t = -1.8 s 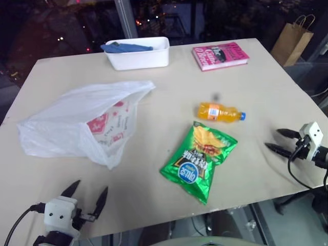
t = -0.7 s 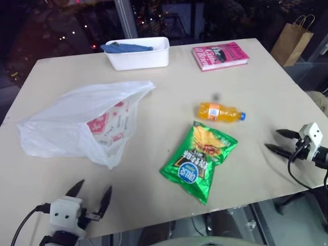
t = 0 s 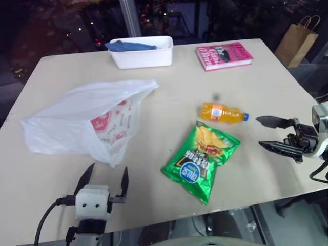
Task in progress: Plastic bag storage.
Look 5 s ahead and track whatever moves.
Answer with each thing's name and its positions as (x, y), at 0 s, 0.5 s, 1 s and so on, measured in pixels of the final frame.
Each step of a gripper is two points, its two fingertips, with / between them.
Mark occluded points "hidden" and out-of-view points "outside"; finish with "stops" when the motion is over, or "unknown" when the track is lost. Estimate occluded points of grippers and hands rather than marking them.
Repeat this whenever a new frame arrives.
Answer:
white plastic bag: (88, 121) (87, 121) (85, 117) (106, 99) (131, 91) (133, 105) (132, 109) (133, 108) (131, 107) (125, 107) (119, 108)
green chip bag: (201, 159) (201, 159) (201, 159) (201, 160) (201, 160) (200, 159) (198, 157) (191, 144) (181, 125) (174, 111) (167, 96)
left gripper: (95, 163)/(127, 166) (97, 161)/(114, 161) (100, 135)/(106, 134) (146, 104)/(148, 103) (175, 104)/(177, 104) (139, 130)/(141, 131) (120, 136)/(121, 137) (129, 136)/(131, 137) (142, 136)/(144, 137) (148, 134)/(150, 135) (154, 132)/(156, 133)
right gripper: (255, 119)/(258, 142) (255, 119)/(256, 141) (254, 118)/(254, 140) (251, 117)/(250, 138) (249, 117)/(245, 136) (240, 124)/(235, 138) (225, 134)/(219, 140) (211, 134)/(207, 137) (194, 123)/(192, 124) (187, 106)/(185, 108) (180, 90)/(178, 91)

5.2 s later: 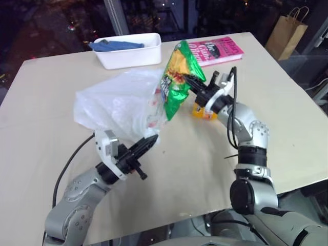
white plastic bag: (122, 104) (123, 103) (124, 104) (125, 105) (122, 108) (119, 110) (104, 120) (98, 127) (95, 131) stops
green chip bag: (178, 79) (159, 89) (162, 97) (166, 101) (164, 111) (163, 120) (151, 120) (147, 116) (144, 117) stops
left gripper: (157, 134)/(159, 135) (165, 128)/(167, 129) (158, 131)/(160, 132) (155, 130)/(156, 131) (157, 133)/(159, 134) (159, 135)/(161, 136) (163, 139)/(165, 140) (162, 144)/(163, 145) (158, 153)/(159, 154) (156, 158)/(157, 159) (155, 158)/(156, 159)
right gripper: (184, 74)/(182, 76) (160, 88)/(159, 89) (163, 123)/(162, 125) (189, 103)/(187, 104) (185, 111)/(183, 113) (181, 120)/(179, 121) (166, 119)/(165, 120) (168, 109)/(165, 112) (180, 100)/(174, 107) (174, 96)/(168, 107) (170, 94)/(167, 99)

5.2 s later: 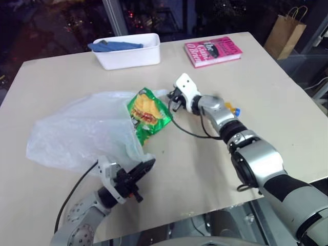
white plastic bag: (93, 132) (147, 102) (156, 92) (153, 93) (154, 95) (157, 96) (159, 96) (158, 96) (158, 95) (156, 92) (154, 93)
green chip bag: (143, 117) (177, 105) (182, 101) (181, 102) (181, 104) (182, 105) (185, 105) (185, 105) (184, 106) (177, 92) (168, 88)
orange drink bottle: (215, 108) (215, 108) (216, 109) (215, 108) (214, 112) (217, 113) (221, 111) (226, 120) (204, 122) (162, 108) (131, 108)
left gripper: (154, 158)/(156, 159) (159, 146)/(160, 147) (155, 121)/(157, 122) (155, 120)/(156, 121) (156, 123)/(157, 124) (157, 123)/(159, 124) (158, 123)/(160, 124) (159, 123)/(160, 124) (161, 126)/(163, 127) stops
right gripper: (168, 94)/(167, 95) (214, 74)/(213, 75) (238, 85)/(231, 93) (233, 96)/(225, 108) (225, 104)/(221, 110) (222, 105)/(218, 117) (225, 105)/(220, 122) (233, 116)/(229, 133) (214, 117)/(210, 137) (171, 96)/(170, 116) (180, 99)/(178, 119)

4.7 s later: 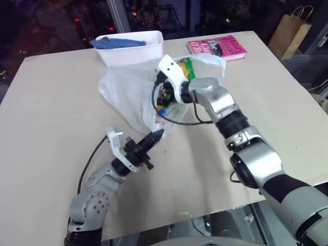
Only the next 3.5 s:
white plastic bag: (154, 90) (154, 94) (153, 94) (156, 93) (183, 40) (183, 51) (161, 69) (167, 81)
green chip bag: (172, 83) (165, 91) (164, 95) (163, 94) (206, 51) (190, 74) (184, 85) (191, 94)
orange drink bottle: (143, 101) (123, 113) (123, 113) (125, 109) (164, 81) (165, 88) (158, 99) (164, 103)
left gripper: (163, 129)/(165, 130) (162, 127)/(164, 128) (162, 128)/(163, 129) (156, 115)/(158, 116) (84, 0)/(86, 0) (102, 2)/(105, 2) (99, 54)/(118, 58) (102, 146)/(121, 151)
right gripper: (153, 83)/(154, 104) (198, 110)/(194, 130) (225, 67)/(211, 83) (217, 72)/(216, 74) (271, 0)/(269, 0) (261, 0)/(260, 0) (251, 53)/(243, 55) (248, 124)/(238, 135)

